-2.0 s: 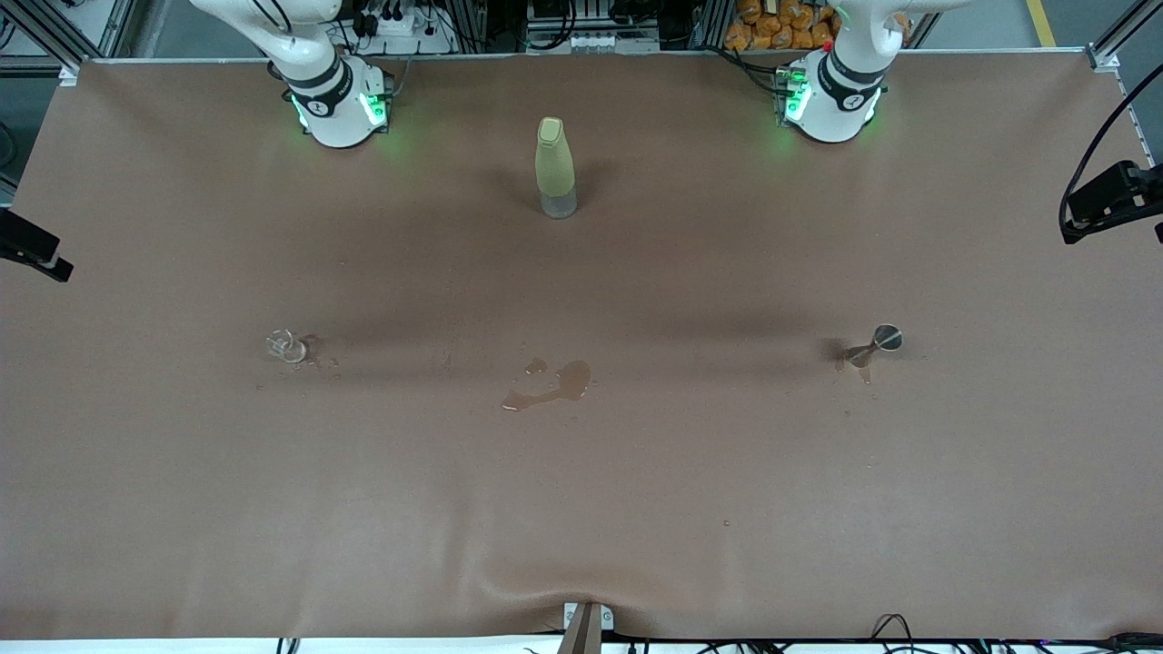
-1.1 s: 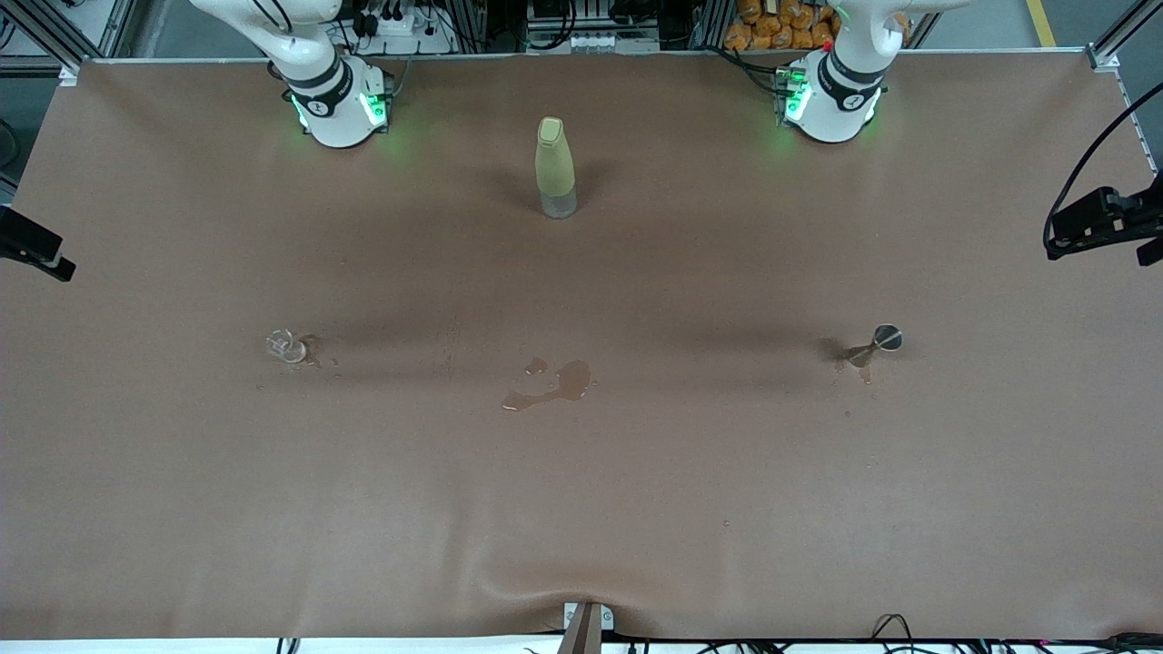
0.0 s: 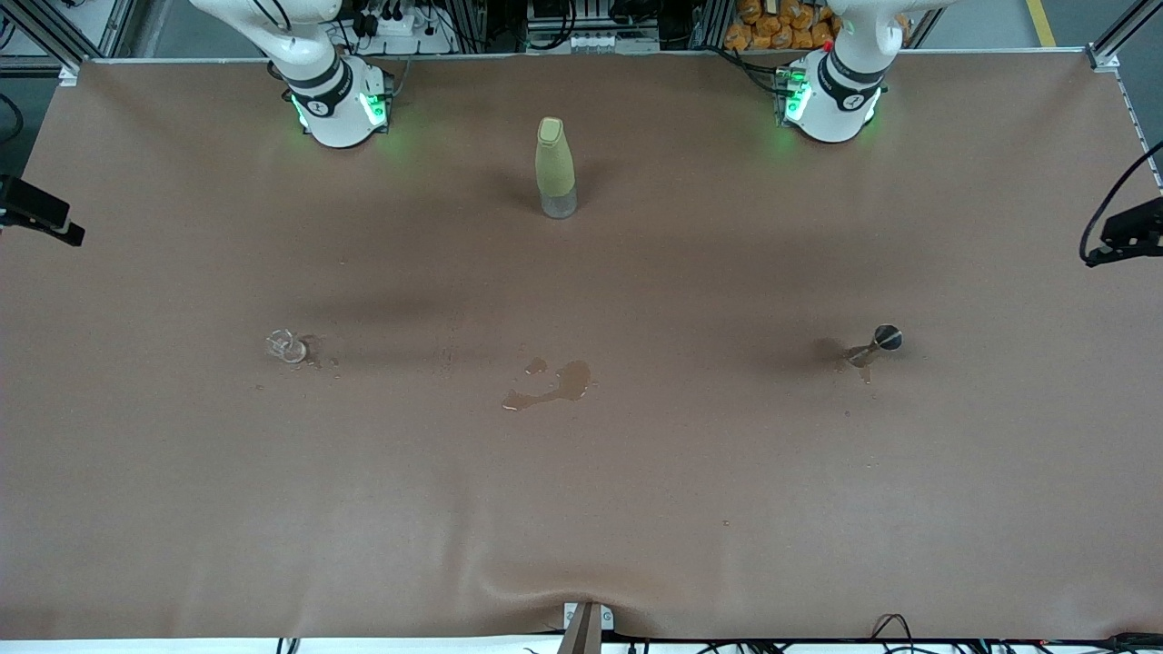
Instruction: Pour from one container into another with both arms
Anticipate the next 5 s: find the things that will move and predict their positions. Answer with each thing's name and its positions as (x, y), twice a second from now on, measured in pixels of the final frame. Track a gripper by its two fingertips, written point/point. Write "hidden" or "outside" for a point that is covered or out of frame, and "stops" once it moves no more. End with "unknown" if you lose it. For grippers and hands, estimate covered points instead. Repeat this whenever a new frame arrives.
robot's left gripper: (1092, 263)/outside (1056, 297)/(1101, 342) (1033, 332)/(1057, 381) (1000, 335)/(1015, 392) (963, 323)/(964, 379) (924, 331)/(922, 383) (916, 331)/(913, 382) (899, 332)/(895, 382) (881, 332)/(876, 381) (878, 327)/(871, 373) (873, 326)/(866, 367)
robot's right gripper: (1, 238)/(79, 238) outside/(64, 220) outside/(14, 197) outside outside (21, 279)/(40, 218) (93, 307)/(106, 251) (140, 332)/(150, 280) (188, 345)/(196, 298) (215, 351)/(224, 306) (229, 354)/(240, 309)

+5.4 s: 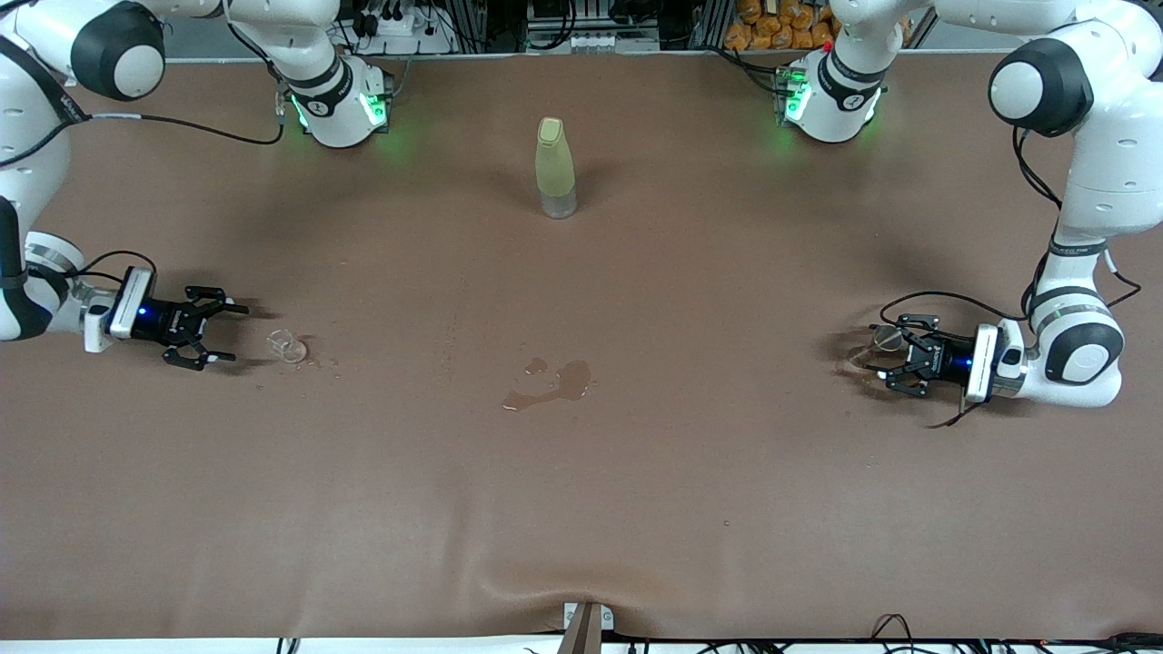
small clear glass: (287, 347) (287, 347) (287, 347) (287, 347) (287, 347) (287, 348) (286, 350) (295, 346) (302, 337) (311, 325) (322, 312)
metal jigger: (874, 345) (876, 350) (873, 352) (870, 362) (851, 373) (796, 382) (717, 388) (621, 393) (563, 390) (541, 378) (530, 362)
robot's left gripper: (871, 328)/(865, 365) (867, 337)/(864, 356) (866, 339)/(863, 354) (865, 346)/(863, 361) (842, 366)/(841, 377) (782, 369)/(780, 380) (706, 378)/(704, 390) (605, 384)/(605, 396) (545, 385)/(547, 397) (524, 384)/(526, 395) (516, 368)/(517, 379)
robot's right gripper: (235, 357)/(248, 313) (250, 363)/(264, 320) (267, 370)/(281, 327) (279, 375)/(293, 332) (288, 380)/(303, 338) (298, 383)/(311, 342) (309, 370)/(314, 357) (320, 360)/(322, 352) (335, 343)/(335, 335) (338, 319)/(338, 309) (340, 297)/(339, 287)

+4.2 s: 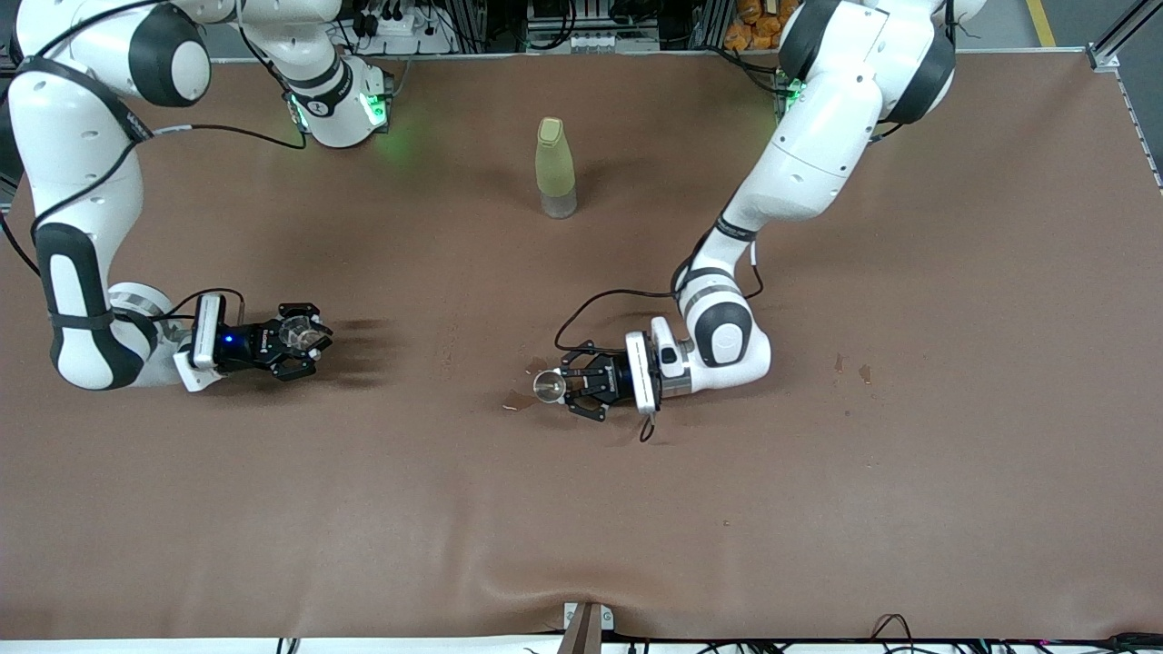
small clear glass: (303, 334) (314, 321) (325, 308) (344, 296) (422, 298) (468, 296) (497, 294) (510, 292) stops
metal jigger: (549, 389) (537, 373) (526, 357) (516, 343) (518, 342) (517, 342) (516, 342) (516, 342) (517, 343) (526, 343) (530, 344)
robot's left gripper: (538, 384)/(540, 396) (523, 384)/(525, 395) (516, 365)/(517, 376) (505, 345)/(505, 355) stops
robot's right gripper: (337, 339)/(338, 331) (338, 309)/(337, 299) (341, 294)/(341, 284) (389, 300)/(389, 289) (467, 305)/(467, 294) (528, 300)/(529, 290) (551, 298)/(552, 288) stops

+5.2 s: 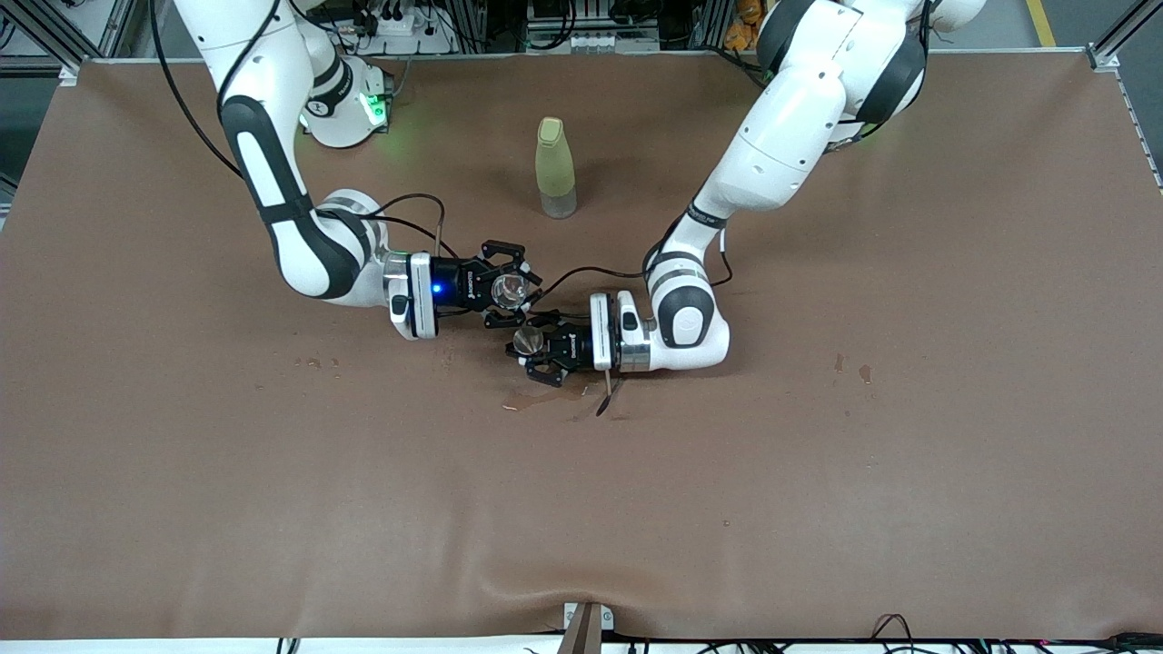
small clear glass: (512, 289) (518, 286) (521, 284) (520, 287) (520, 289) (520, 290) (519, 291) (517, 291) (513, 292) (490, 297) (451, 307)
metal jigger: (529, 345) (523, 343) (520, 342) (522, 343) (523, 343) (523, 343) (523, 343) (524, 340) (525, 338) (535, 345) (552, 358)
robot's right gripper: (554, 290)/(554, 280) (557, 287)/(556, 278) (561, 282)/(561, 274) (562, 281)/(561, 274) (562, 280)/(561, 273) (562, 279)/(561, 274) (561, 280)/(560, 276) (560, 282)/(559, 279) (554, 288)/(552, 286) (554, 284)/(552, 282) (525, 298)/(523, 289)

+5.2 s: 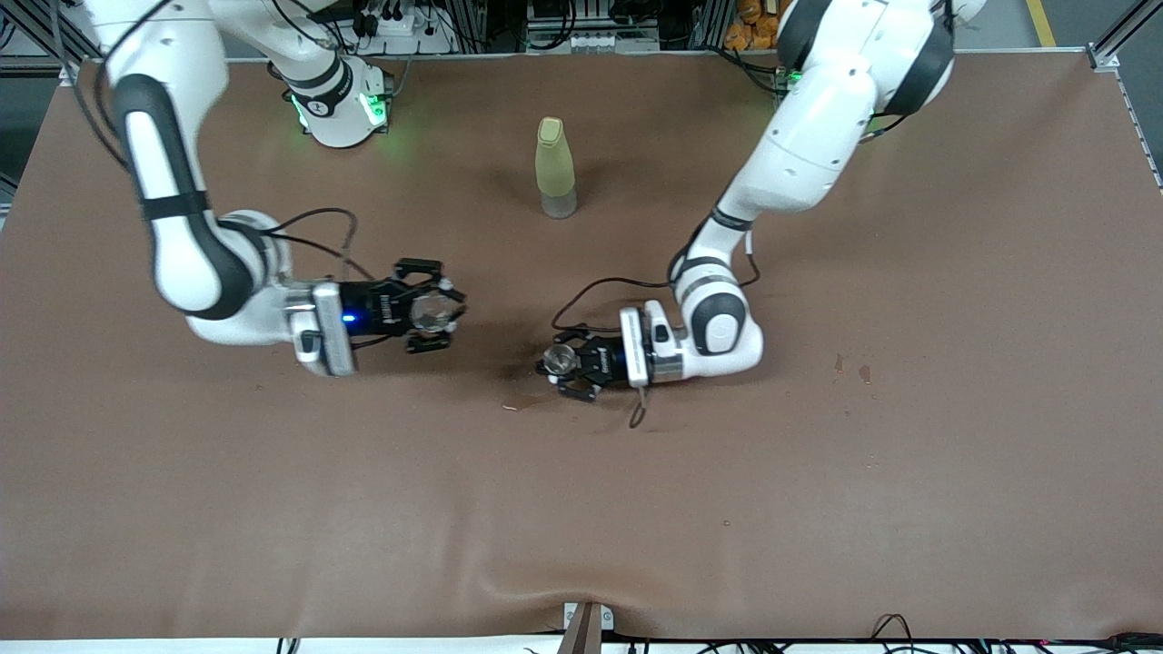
small clear glass: (434, 311) (368, 312) (303, 313) (248, 315) (271, 323) (285, 332) (294, 339) (301, 344) stops
metal jigger: (560, 363) (675, 357) (790, 351) (888, 345) (870, 343) stops
robot's left gripper: (530, 365)/(531, 371) (639, 380)/(639, 386) (824, 365)/(824, 371) (860, 343)/(860, 349) (847, 341)/(847, 347) (846, 339)/(846, 349) (846, 335)/(846, 352) (848, 327)/(848, 359) (850, 328)/(849, 360) (874, 329)/(873, 361) (895, 322)/(891, 354)
robot's right gripper: (481, 307)/(480, 296) (346, 315)/(346, 304) (265, 314)/(266, 304) (288, 324)/(290, 315) (304, 333)/(305, 325) (318, 342)/(319, 334) (326, 349)/(326, 341) (328, 352)/(329, 344) (318, 365)/(323, 333) (283, 376)/(292, 331) (222, 380)/(229, 332)

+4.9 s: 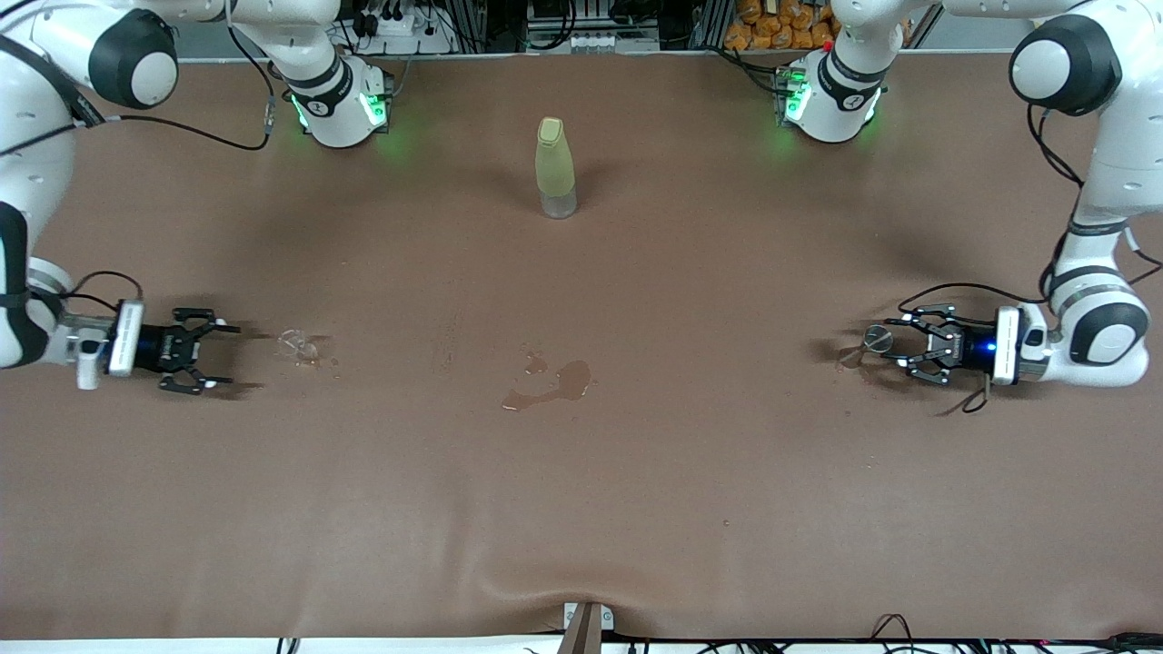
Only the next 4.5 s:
robot's left gripper: (887, 323)/(884, 355) (949, 322)/(947, 356) (1070, 295)/(1080, 331) (1133, 257)/(1161, 291) (1129, 227)/outside (1053, 203)/(1127, 223) (1036, 198)/(1124, 201) (1012, 214)/(1098, 209) (1009, 215)/(1095, 211) (1006, 204)/(1089, 202)
robot's right gripper: (233, 380)/(241, 333) (165, 371)/(176, 320) (69, 335)/(102, 287) (18, 270)/(75, 238) (48, 236)/(119, 218) (41, 230)/(115, 223) (24, 247)/(101, 243) (21, 250)/(99, 247) (26, 251)/(103, 247) (37, 254)/(115, 248)

